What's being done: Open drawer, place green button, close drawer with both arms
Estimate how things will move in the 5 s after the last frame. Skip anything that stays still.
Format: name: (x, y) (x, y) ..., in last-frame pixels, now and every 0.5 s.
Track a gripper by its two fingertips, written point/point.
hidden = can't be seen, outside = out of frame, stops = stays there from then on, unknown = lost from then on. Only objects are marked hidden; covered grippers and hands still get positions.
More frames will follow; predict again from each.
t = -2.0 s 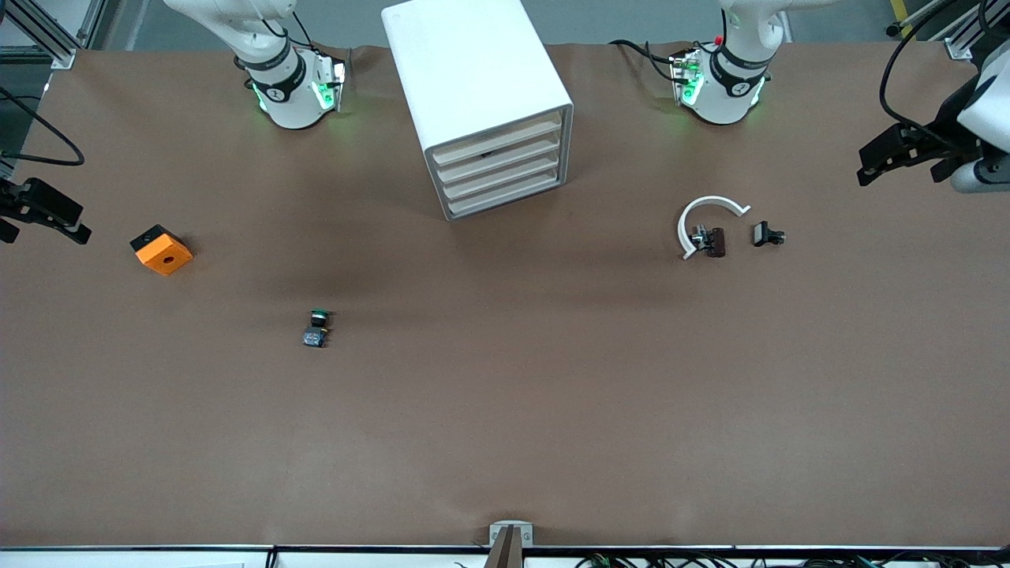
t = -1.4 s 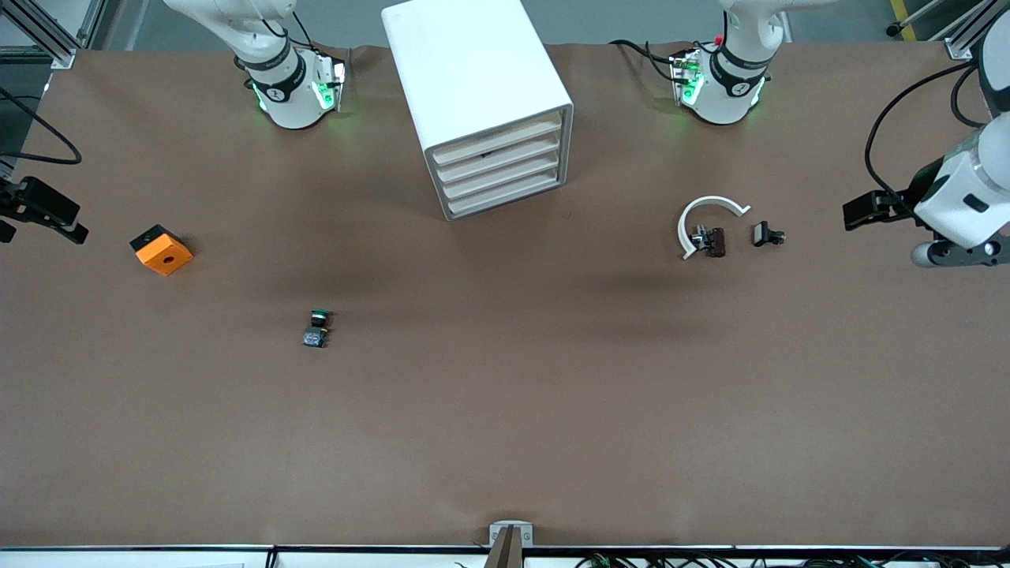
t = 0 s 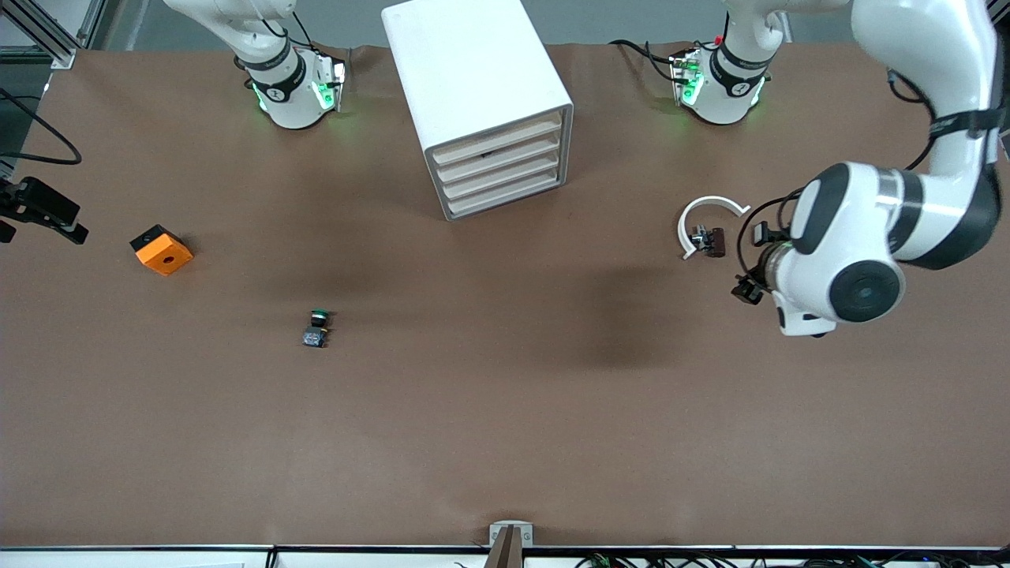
white drawer: (492, 156) (492, 156) (492, 156) (492, 156) (492, 156) (492, 156) (492, 156) (492, 156) (497, 166) (504, 182) (512, 199)
robot's left gripper: (742, 277)/(775, 237) (716, 278)/(736, 236) (709, 268)/(729, 229) (663, 253)/(673, 215) (601, 230)/(602, 194) (531, 212)/(527, 180) (505, 189)/(500, 163) (505, 192)/(499, 168) (499, 179)/(497, 173) (508, 206)/(507, 201) (524, 237)/(522, 231)
robot's right gripper: (13, 236)/(81, 238) (22, 241)/(88, 243) (35, 240)/(99, 242) (92, 257)/(149, 264) (169, 294)/(219, 303) (229, 316)/(273, 322) (276, 316)/(318, 319) (287, 333)/(327, 336) (293, 335)/(329, 338) (300, 339)/(317, 341) (293, 335)/(311, 336)

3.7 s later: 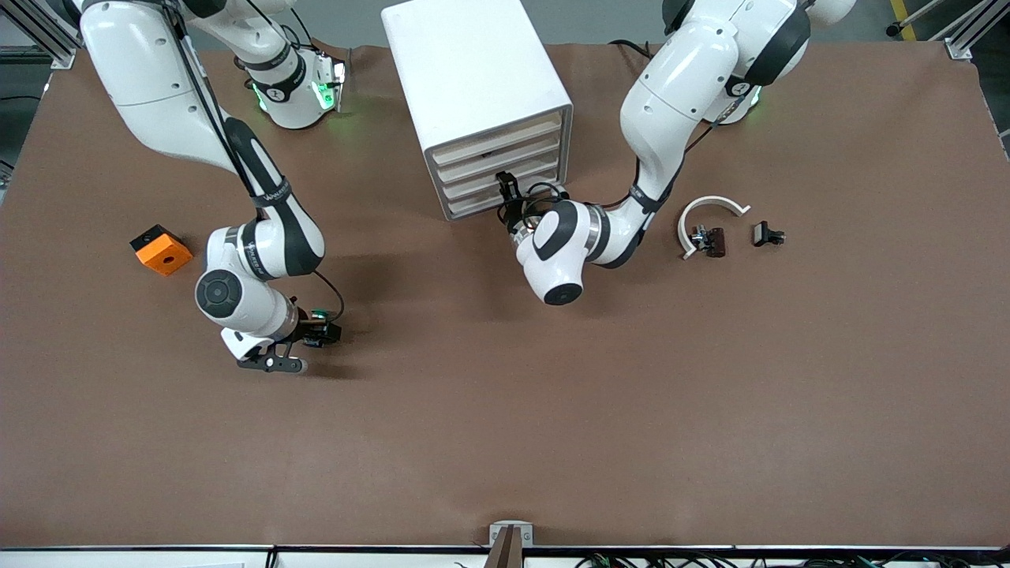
green button: (317, 328) (313, 326) (308, 324) (318, 315) (368, 287) (418, 259) (456, 240) (489, 225) (508, 217) (517, 216) (519, 216)
white drawer: (492, 156) (500, 173) (507, 190) (513, 202) stops
robot's left gripper: (503, 187)/(499, 172) (499, 180)/(498, 176) (517, 224)/(516, 220) (525, 250)/(521, 233) (558, 298)/(551, 260) (613, 335)/(616, 285) (681, 337)/(691, 283) (692, 338)/(715, 290) (690, 337)/(715, 292) (673, 339)/(699, 296) (650, 341)/(677, 300)
robot's right gripper: (292, 334)/(331, 337) (298, 338)/(321, 340) (299, 339)/(317, 340) (283, 328)/(302, 331) (342, 286)/(360, 294) (398, 256)/(411, 272) (465, 227)/(474, 245) (479, 216)/(486, 233) (496, 210)/(505, 225) (499, 207)/(510, 228) (490, 187)/(511, 225)

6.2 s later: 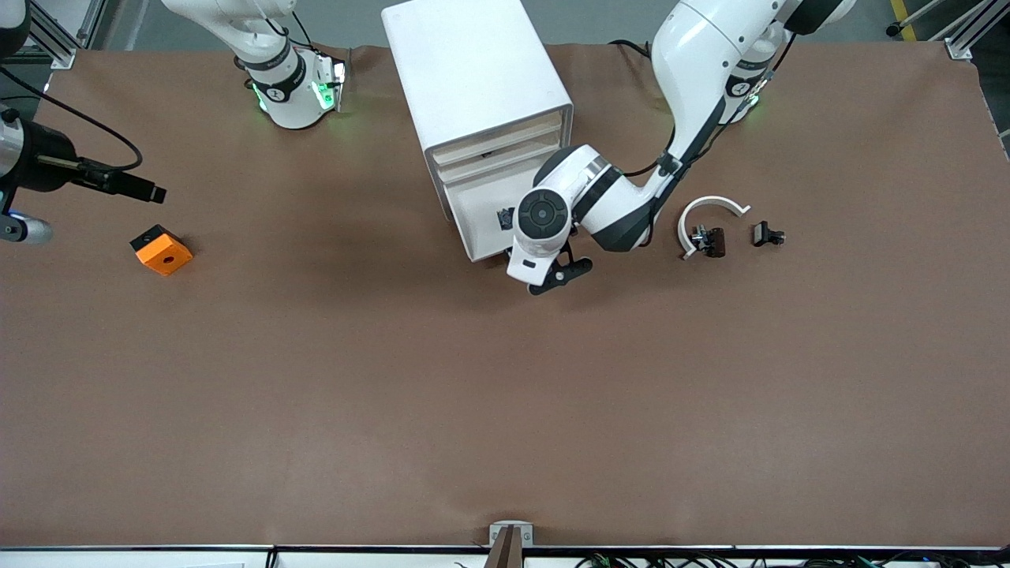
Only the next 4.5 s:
white drawer: (513, 202) (504, 182) (495, 162) stops
robot's left gripper: (520, 255)/(557, 237) (507, 231)/(544, 216) (491, 204)/(528, 190) (484, 192)/(521, 178) (525, 277)/(561, 255) (615, 350)/(653, 325) (738, 343)/(781, 316) (801, 280)/(855, 257) (837, 226)/(901, 212) (849, 198)/(916, 187)
robot's right gripper: (110, 181)/(161, 196) (87, 187)/(138, 193) (32, 178)/(93, 184) (48, 184)/(113, 186) (58, 215)/(120, 218) (45, 218)/(109, 221) (50, 211)/(113, 214) stops

